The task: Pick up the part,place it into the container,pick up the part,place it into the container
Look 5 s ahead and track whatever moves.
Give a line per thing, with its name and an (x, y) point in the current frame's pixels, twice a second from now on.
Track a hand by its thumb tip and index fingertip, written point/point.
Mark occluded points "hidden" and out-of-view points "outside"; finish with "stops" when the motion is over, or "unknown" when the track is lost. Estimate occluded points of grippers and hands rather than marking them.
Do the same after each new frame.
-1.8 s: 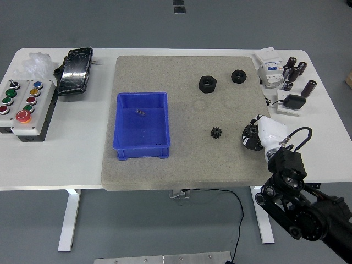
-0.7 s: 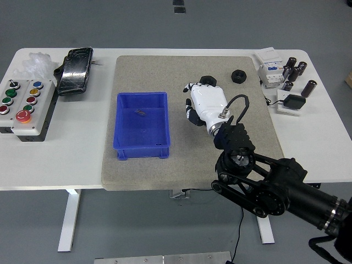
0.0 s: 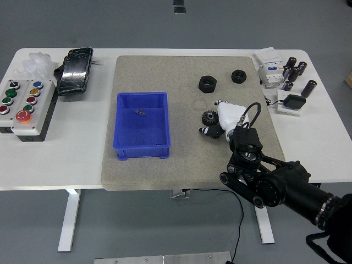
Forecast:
large black gear: (210, 118) (209, 114) (201, 102) (142, 109) (143, 113) (151, 111) (157, 108) stops
small black gear: (216, 133) (216, 133) (216, 133) (216, 133) (216, 133) (216, 133) (216, 133) (218, 132) hidden (182, 134) (182, 134)
white and black robot hand: (200, 130)/(215, 104) (203, 124)/(215, 105) (198, 111)/(207, 94) (149, 118)/(142, 98) (145, 130)/(148, 91) (180, 131)/(193, 99) (209, 132)/(224, 113) (212, 134)/(218, 124) (189, 122)/(190, 115) (167, 114)/(166, 103) (173, 124)/(173, 107)

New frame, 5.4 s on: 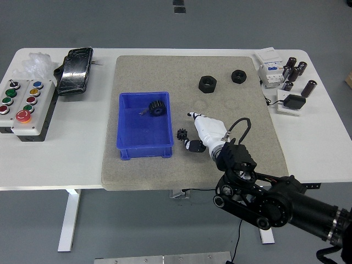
small black gear: (182, 134) (182, 134) (188, 132) (197, 116) (181, 107) hidden (161, 128) stops
white and black robot hand: (185, 139)/(188, 114) (178, 145)/(180, 119) (185, 139)/(186, 128) (193, 122)/(194, 113) (173, 116)/(173, 101) (149, 130)/(148, 92) (200, 107)/(215, 86) (265, 111)/(283, 101) (266, 122)/(288, 112) (259, 130)/(276, 120) (253, 131)/(270, 122)

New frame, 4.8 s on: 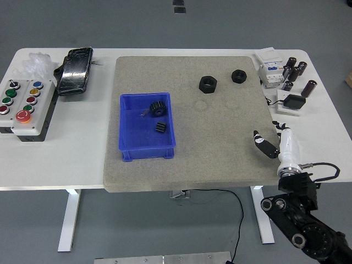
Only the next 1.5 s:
white and black robot hand: (255, 131)/(273, 122) (249, 130)/(265, 122) (246, 130)/(262, 121) (257, 133)/(274, 125)

